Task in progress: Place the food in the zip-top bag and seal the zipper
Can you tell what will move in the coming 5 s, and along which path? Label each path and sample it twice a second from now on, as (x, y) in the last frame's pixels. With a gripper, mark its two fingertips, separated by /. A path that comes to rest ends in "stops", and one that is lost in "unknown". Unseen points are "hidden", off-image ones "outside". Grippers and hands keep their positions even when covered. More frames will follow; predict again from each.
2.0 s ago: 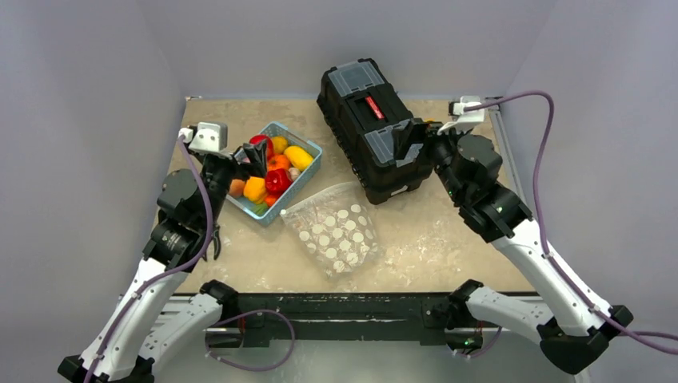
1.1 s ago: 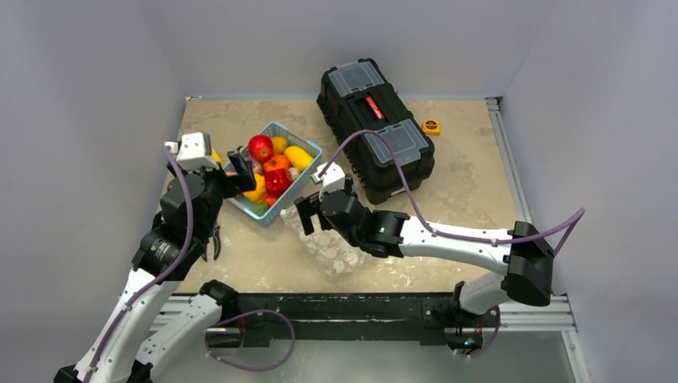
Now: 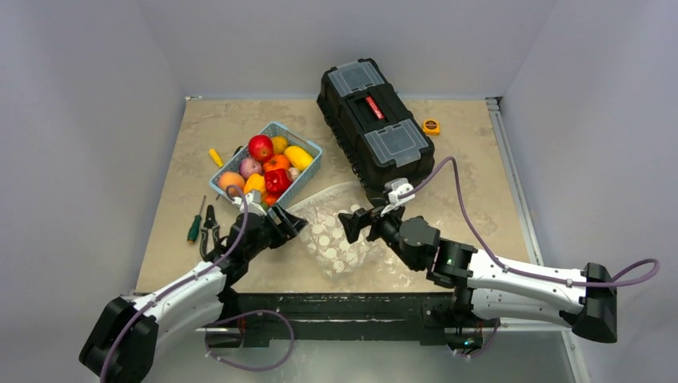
clear polka-dot zip-top bag: (334, 229) (334, 227) (308, 191) (309, 216) (304, 223) (299, 226) (298, 226) (297, 227) (307, 230) (321, 234) (336, 238)
robot's left gripper: (290, 230)/(305, 221) (299, 217)/(300, 217) (303, 178)/(304, 178) (305, 204)/(306, 205) (306, 215)/(306, 216) (305, 218)/(306, 219) (304, 217)/(304, 218) (304, 217)/(305, 218) (288, 202)/(304, 219) (245, 186)/(275, 203) (267, 190)/(294, 211)
robot's right gripper: (339, 213)/(369, 199) (336, 216)/(366, 202) (330, 195)/(363, 192) (344, 185)/(373, 198) (353, 195)/(370, 211) (338, 217)/(349, 230) (341, 208)/(356, 223) (330, 224)/(341, 237) (332, 211)/(332, 212) (371, 179)/(372, 179) (322, 205)/(323, 205)

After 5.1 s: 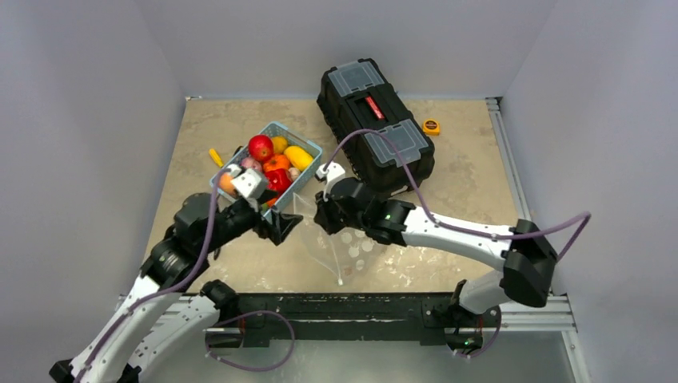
clear polka-dot zip-top bag: (338, 239) (328, 231) (322, 225) (320, 225) (318, 224) (316, 223) (332, 222) (370, 222) (333, 241) (327, 233) (325, 229)
robot's left gripper: (279, 193)/(302, 215) (291, 203)/(308, 218) (267, 191)/(291, 208) (292, 208)/(294, 209) (292, 208)/(293, 209) (292, 208)/(293, 209) (283, 202)/(299, 213) (256, 189)/(282, 203) (250, 188)/(279, 199) (247, 165)/(276, 161) (263, 178)/(288, 172)
robot's right gripper: (316, 217)/(317, 216) (307, 202)/(308, 202) (307, 205)/(308, 204) (311, 199)/(312, 199) (312, 221)/(323, 218) (318, 213)/(327, 211) (322, 216)/(323, 216) (382, 211)/(383, 211) (328, 229)/(329, 228) (320, 223)/(321, 222) (317, 217)/(318, 217)

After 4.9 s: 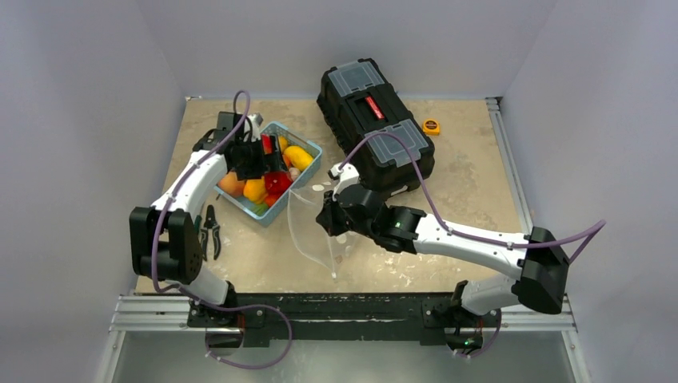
clear polka-dot zip-top bag: (325, 230) (323, 226) (323, 226) (324, 226) (326, 226) (327, 224) (325, 219) (326, 221) (325, 220) (320, 217) (312, 213)
red bell pepper: (278, 181) (279, 183) (279, 183) (282, 183) (284, 182) (284, 182) (284, 183) (286, 184) (285, 186) (277, 189) (276, 198)
yellow bell pepper: (254, 188) (255, 190) (255, 191) (259, 193) (261, 191) (261, 191) (261, 192) (262, 192) (267, 195) hidden (265, 193)
robot's left gripper: (261, 177)/(287, 171) (265, 179)/(291, 175) (261, 178)/(290, 175) (269, 182)/(294, 180) (274, 178)/(286, 179) (262, 169)/(289, 170) (274, 176)/(296, 175) (277, 172)/(298, 172) (284, 179)/(299, 180) (270, 165)/(288, 167) (264, 192)/(279, 201)
robot's right gripper: (318, 218)/(319, 217) (316, 214)/(317, 214) (316, 214)/(317, 214) (318, 214)/(319, 214) (319, 214)/(320, 214) (320, 214)/(320, 214) (322, 210)/(323, 210) (321, 212)/(322, 212) (321, 212)/(322, 212) (320, 212)/(321, 212) (306, 206)/(307, 206)

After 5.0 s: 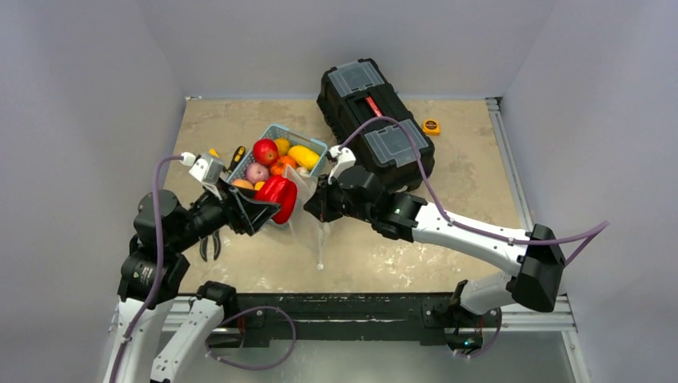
clear polka-dot zip-top bag: (311, 213) (306, 217) (316, 223) (314, 221) (299, 217) (313, 227) (347, 238) (341, 235) (336, 228) stops
red bell pepper: (276, 199) (301, 209) (284, 211) (294, 222) (312, 234) (317, 245) (359, 253) (362, 251) (360, 246) stops
robot's left gripper: (266, 193)/(280, 202) (291, 203)/(299, 210) (270, 208)/(285, 209) (269, 213)/(294, 215) (253, 216)/(277, 224) (262, 221)/(287, 227) (236, 184)/(270, 185) (252, 160)/(282, 153) (256, 173)/(285, 174) (257, 181)/(282, 182) (257, 189)/(284, 193)
robot's right gripper: (305, 206)/(306, 206) (297, 207)/(298, 207) (300, 207)/(301, 206) (297, 206)/(298, 206) (301, 203)/(302, 203) (307, 215)/(308, 214) (348, 220)/(349, 219) (321, 219)/(322, 219) (319, 212)/(320, 211) stops

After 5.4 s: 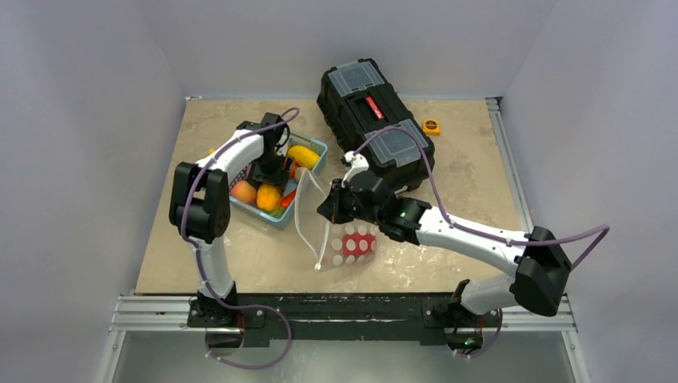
clear polka-dot zip-top bag: (334, 225) (335, 222) (336, 219) (324, 216) (323, 210) stops
red bell pepper: (358, 244) (358, 244) (356, 240) (335, 243) stops
yellow bell pepper: (269, 198) (273, 174) (303, 165) (316, 172) (316, 187) (318, 207) (323, 213) (329, 216) stops
robot's left gripper: (262, 190)/(281, 195) (259, 164)/(281, 168) (288, 149)/(304, 164) (307, 162)/(322, 174) (300, 168)/(317, 183) (287, 160)/(313, 182) (228, 145)/(268, 153) (222, 158)/(257, 156) (238, 177)/(269, 180) (236, 182)/(266, 186) (239, 187)/(264, 192)
robot's right gripper: (319, 209)/(320, 209) (321, 208)/(322, 208) (321, 201)/(322, 201) (324, 193)/(325, 193) (328, 188)/(329, 188) (325, 191)/(325, 191) stops

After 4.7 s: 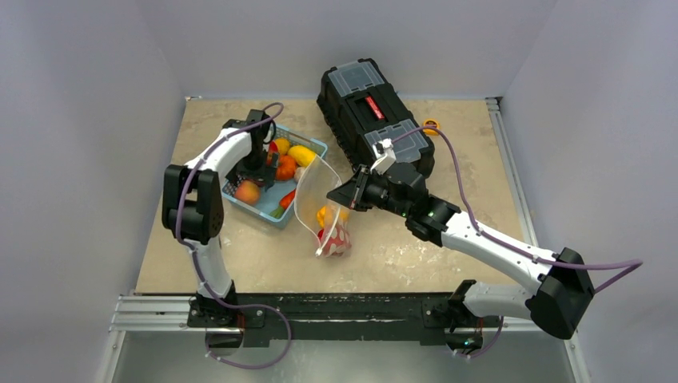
orange-pink peach: (247, 191) (249, 194) (249, 195) (247, 194) (254, 186) (280, 185) (306, 184) (314, 182) (312, 193) (315, 209) (318, 220)
robot's left gripper: (237, 185)/(265, 190) (242, 188)/(263, 193) (235, 187)/(264, 195) (241, 189)/(259, 194) (248, 176)/(267, 182) (258, 157)/(278, 163) (307, 163)/(316, 178) (307, 171)/(317, 184) (303, 171)/(315, 184) (297, 162)/(317, 181) (241, 145)/(276, 155)

